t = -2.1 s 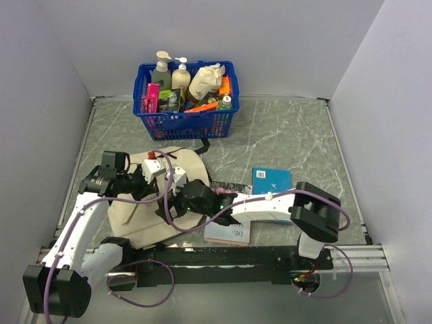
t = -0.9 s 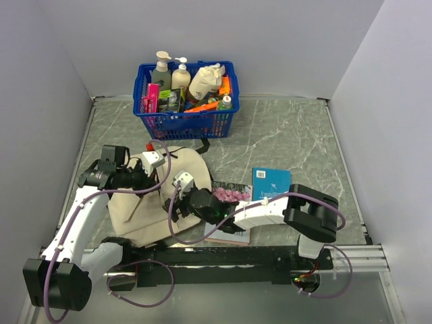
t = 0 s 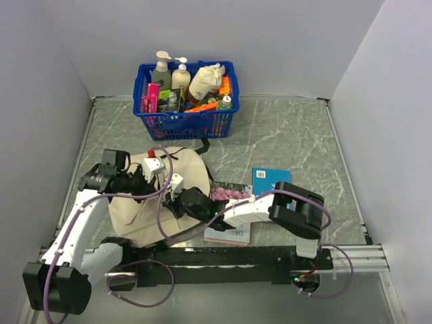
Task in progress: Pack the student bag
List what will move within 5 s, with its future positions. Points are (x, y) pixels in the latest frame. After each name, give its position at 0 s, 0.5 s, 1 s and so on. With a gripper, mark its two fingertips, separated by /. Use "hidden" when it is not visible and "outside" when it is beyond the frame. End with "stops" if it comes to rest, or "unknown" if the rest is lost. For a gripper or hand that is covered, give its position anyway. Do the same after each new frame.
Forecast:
beige backpack: (158, 196) (160, 197) (159, 198) (160, 199) (160, 201) (161, 201) (161, 201) (178, 183) (195, 201) (197, 209) (198, 210)
robot's left gripper: (157, 193)/(157, 193) (156, 195)/(156, 195) (157, 179)/(157, 179) (144, 164)/(144, 164) (139, 153)/(146, 156) (132, 172)/(149, 180) (143, 191)/(143, 191) (143, 158)/(143, 159) (169, 161)/(174, 165) (187, 181)/(193, 187) (196, 166)/(202, 172)
robot's right gripper: (164, 203)/(164, 203) (169, 204)/(169, 204) (171, 205)/(171, 205) (173, 211)/(173, 211) (173, 202)/(183, 188) (196, 164)/(214, 155) (200, 172)/(200, 172) (200, 155)/(200, 155) (236, 187)/(236, 187) (237, 204)/(251, 203) (232, 173)/(244, 169)

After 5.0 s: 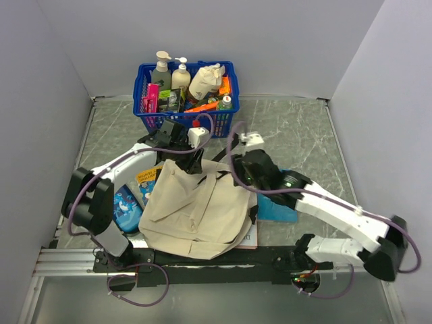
robot's left gripper: (196, 166)/(202, 172) (191, 160)/(197, 165) (187, 165)/(191, 169) (188, 169)/(191, 172) (187, 170)/(189, 172) (177, 157)/(182, 161) (174, 173)/(180, 177) (187, 154)/(187, 154) (196, 159)/(196, 159) (191, 170)/(191, 170) (185, 170)/(185, 170)
robot's right gripper: (232, 173)/(244, 169) (219, 180)/(229, 176) (218, 178)/(230, 177) (217, 177)/(224, 177) (225, 178)/(225, 178) (223, 169)/(223, 169) (226, 171)/(226, 171) (223, 176)/(223, 176) (209, 176)/(220, 167) (221, 180)/(226, 171) (222, 195)/(225, 185)

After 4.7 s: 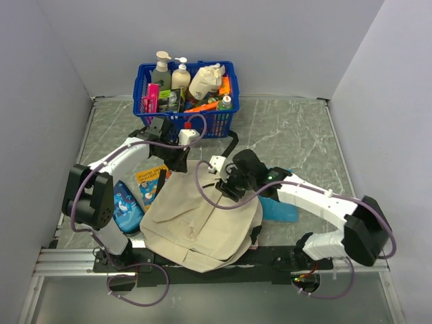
robot's left gripper: (187, 171)/(187, 171) (183, 172)/(183, 172) (183, 172)/(183, 172) (196, 166)/(197, 166) (218, 166)/(219, 171) (219, 180)/(218, 185) (225, 179)/(222, 191) (231, 169)/(229, 184) (236, 176)/(231, 192) (231, 184)/(229, 188) (227, 170)/(227, 171)
robot's right gripper: (223, 195)/(227, 184) (226, 196)/(228, 187) (230, 192)/(232, 184) (228, 186)/(228, 186) (225, 186)/(225, 186) (226, 186)/(226, 186) (226, 185)/(226, 185) (226, 186)/(226, 186) (225, 186)/(225, 186) (227, 185)/(227, 185) (238, 175)/(238, 175)

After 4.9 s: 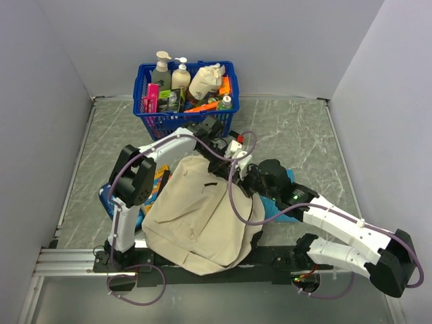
beige backpack: (204, 215) (201, 209) (202, 206) (202, 207) (203, 208) (203, 208) (203, 208) (203, 207) (208, 197) (213, 183) (215, 179)
robot's left gripper: (230, 178)/(229, 179) (219, 168)/(219, 169) (216, 144)/(216, 145) (201, 132)/(206, 150) (238, 147)/(233, 170) (249, 156)/(237, 176) (249, 172)/(235, 188) (244, 180)/(244, 180) (246, 164)/(246, 164) (243, 143)/(243, 143) (237, 127)/(237, 127)
robot's right gripper: (232, 180)/(232, 180) (244, 173)/(244, 173) (250, 173)/(250, 173) (246, 171)/(246, 171) (243, 177)/(243, 177) (244, 179)/(244, 179) (243, 180)/(243, 180) (243, 180)/(243, 180) (245, 180)/(245, 180) (240, 191)/(240, 191) (237, 201)/(237, 201)

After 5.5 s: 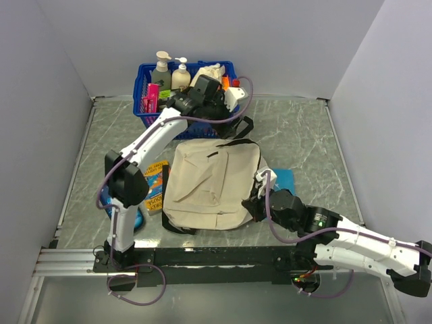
beige backpack: (213, 185) (213, 186) (213, 186) (213, 186) (218, 187) (220, 187) (220, 185) (220, 182) (221, 175) (221, 168) (222, 162)
robot's left gripper: (225, 118)/(236, 135) (237, 159)/(244, 172) (246, 170)/(253, 179) (251, 189)/(254, 196) (259, 187)/(259, 187) (262, 181)/(262, 181) (258, 173)/(258, 173) (246, 171)/(246, 171) (235, 157)/(235, 157) (222, 122)/(222, 122) (215, 121)/(215, 121)
robot's right gripper: (243, 202)/(243, 202) (241, 205)/(241, 205) (241, 205)/(241, 205) (240, 204)/(240, 204) (242, 204)/(242, 204) (232, 207)/(232, 207) (224, 208)/(235, 199) (257, 178)/(275, 176) (260, 181)/(266, 181) (245, 172)/(254, 169) (258, 166)/(277, 164)

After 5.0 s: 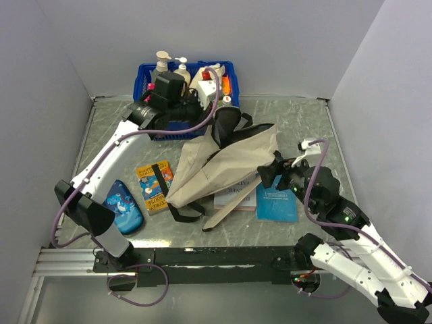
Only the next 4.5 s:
beige backpack: (222, 161) (220, 171) (218, 178) (217, 181) (218, 182) (218, 182) (208, 181) (194, 179) (190, 179) (186, 178)
blue cartoon pencil case: (121, 206) (121, 206) (121, 206) (121, 206) (121, 206) (120, 206) (115, 207) (108, 209) (106, 210) (103, 212)
yellow illustrated paperback: (157, 187) (156, 187) (153, 187) (153, 187) (153, 187) (153, 187) (145, 188) (136, 190) (133, 190) (130, 192)
robot's left gripper: (215, 121)/(215, 121) (205, 146)/(205, 146) (205, 148)/(208, 154) (248, 154)/(248, 174) (256, 204)/(256, 217) (279, 196)/(278, 210) (281, 196)/(281, 207) (254, 181)/(256, 192) (251, 185)/(253, 196) (249, 184)/(251, 194)
robot's right gripper: (258, 166)/(277, 164) (283, 169)/(304, 178) (284, 176)/(299, 191) (287, 183)/(302, 198) (285, 184)/(299, 199) (291, 181)/(302, 197) (290, 180)/(301, 196) (289, 179)/(299, 194) (287, 183)/(297, 197) (277, 180)/(288, 191)

